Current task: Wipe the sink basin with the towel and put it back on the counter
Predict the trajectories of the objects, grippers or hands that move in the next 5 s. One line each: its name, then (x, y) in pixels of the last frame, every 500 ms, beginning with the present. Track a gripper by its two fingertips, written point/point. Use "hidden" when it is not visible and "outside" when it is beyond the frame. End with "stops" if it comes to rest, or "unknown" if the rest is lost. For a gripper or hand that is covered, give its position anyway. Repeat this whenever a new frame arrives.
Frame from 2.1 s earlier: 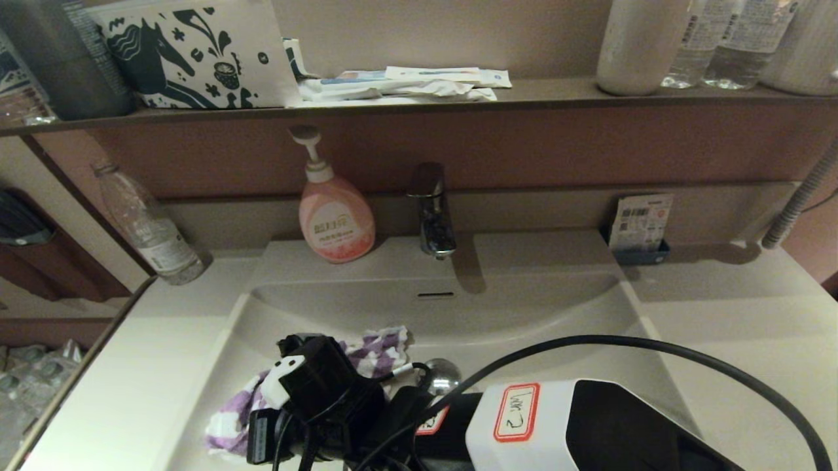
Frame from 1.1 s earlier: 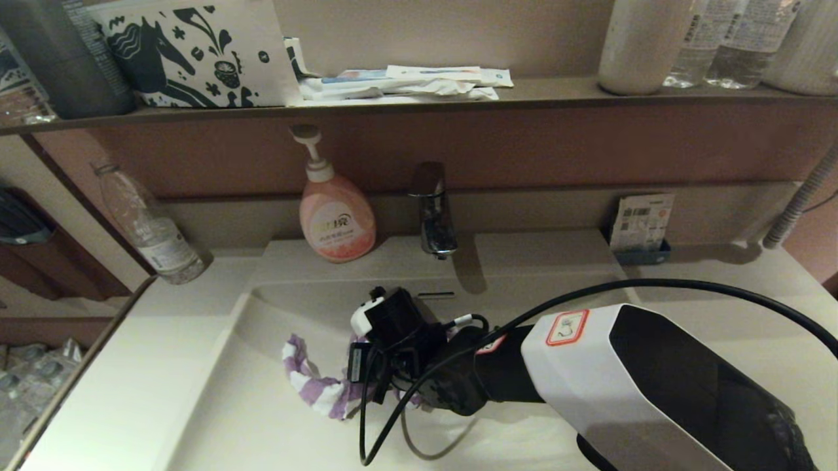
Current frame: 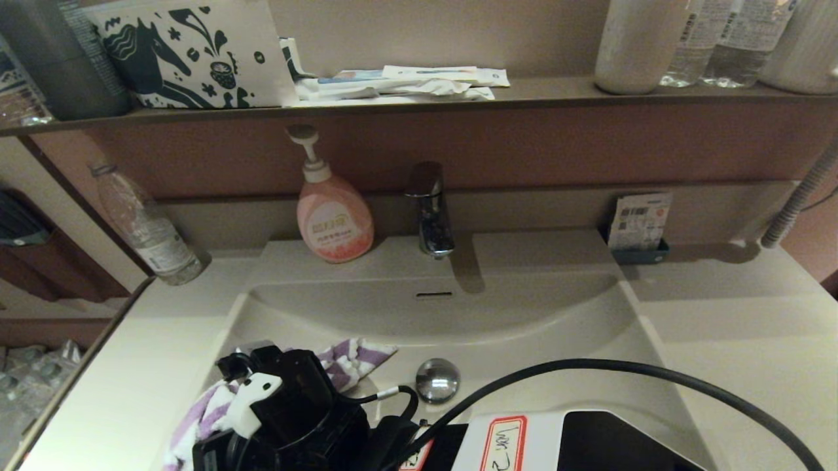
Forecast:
purple and white striped towel: (259, 416) (285, 396) (302, 386) (292, 398) (288, 396) (310, 370) (351, 372) (413, 399) (563, 417) (702, 424) (734, 406)
robot's right gripper: (190, 454)/(193, 453) (231, 420)/(232, 419) (264, 378)/(266, 377) (232, 445)/(234, 444) (244, 405)/(246, 404) (304, 338)/(305, 337) (347, 334)/(348, 334) (423, 394)/(425, 394) (609, 424)/(611, 423) outside outside

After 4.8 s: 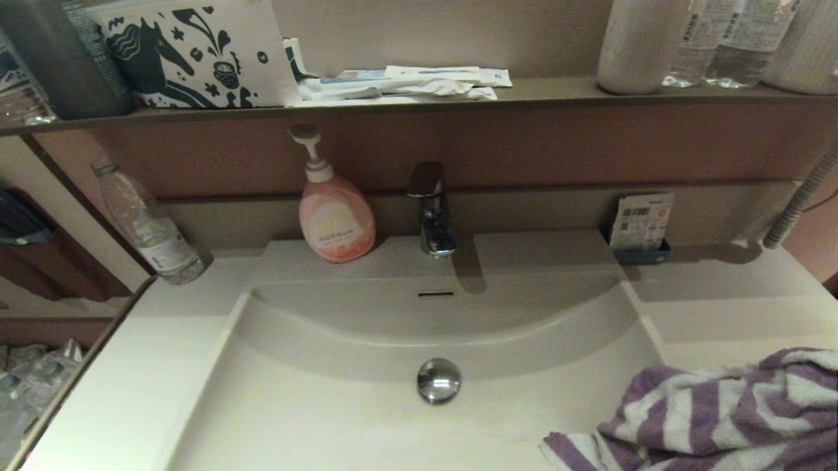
purple and white striped towel: (727, 427) (745, 375) (763, 324) (784, 281) (809, 308) (797, 292) (789, 307) (787, 324) (773, 319) (732, 295) (724, 303)
robot's right gripper: outside outside outside outside outside outside (806, 292)/(808, 293) (815, 349)/(817, 349) (786, 328)/(788, 328) (729, 276)/(730, 277) (734, 309)/(735, 310)

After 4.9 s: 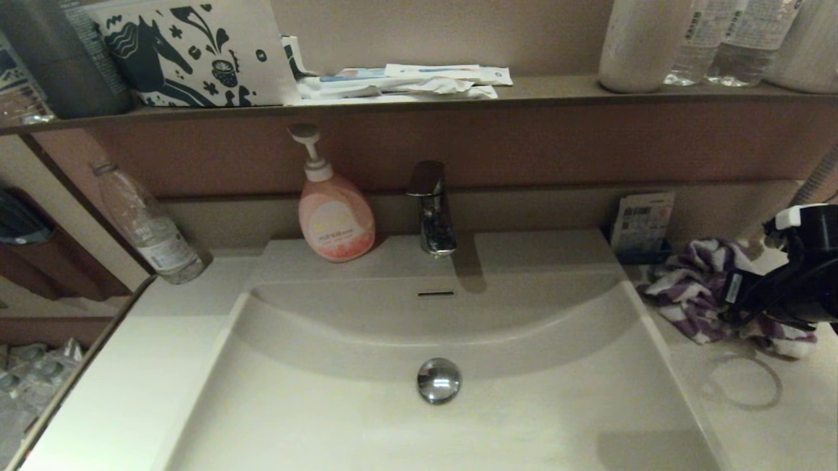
purple and white striped towel: (721, 297) (729, 329) (720, 337) (708, 333) (697, 329) (702, 349) (712, 377) (717, 390) (710, 375) (694, 346) (686, 331)
robot's right gripper: (727, 299)/(729, 300) (753, 361)/(755, 361) (694, 311)/(696, 312) (637, 292)/(638, 292) (644, 363)/(645, 364) (679, 456)/(680, 456) outside outside (673, 430)/(674, 431) (658, 356)/(659, 356) (620, 309)/(621, 310)

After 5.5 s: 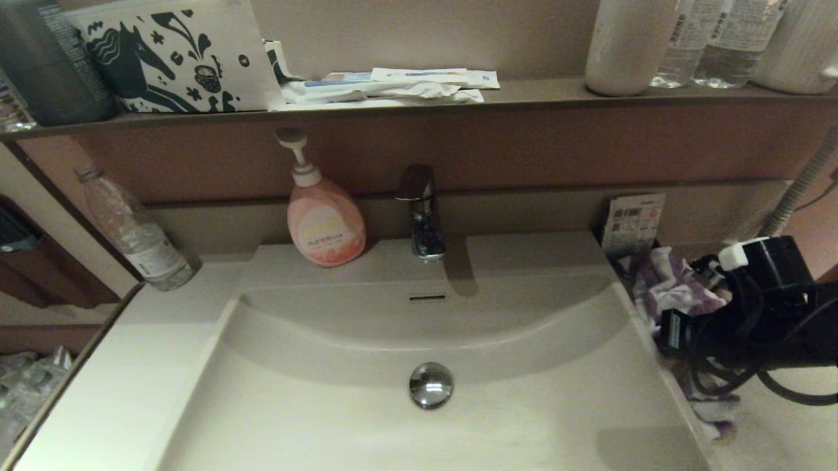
purple and white striped towel: (685, 326) (700, 359) (715, 384) (728, 397) (754, 385) (764, 346) (759, 359) stops
robot's right gripper: (626, 362)/(627, 363) (654, 441)/(655, 441) outside outside (805, 369)/(807, 370) outside (800, 338)/(802, 338) (775, 350)/(805, 356) (822, 343)/outside outside outside

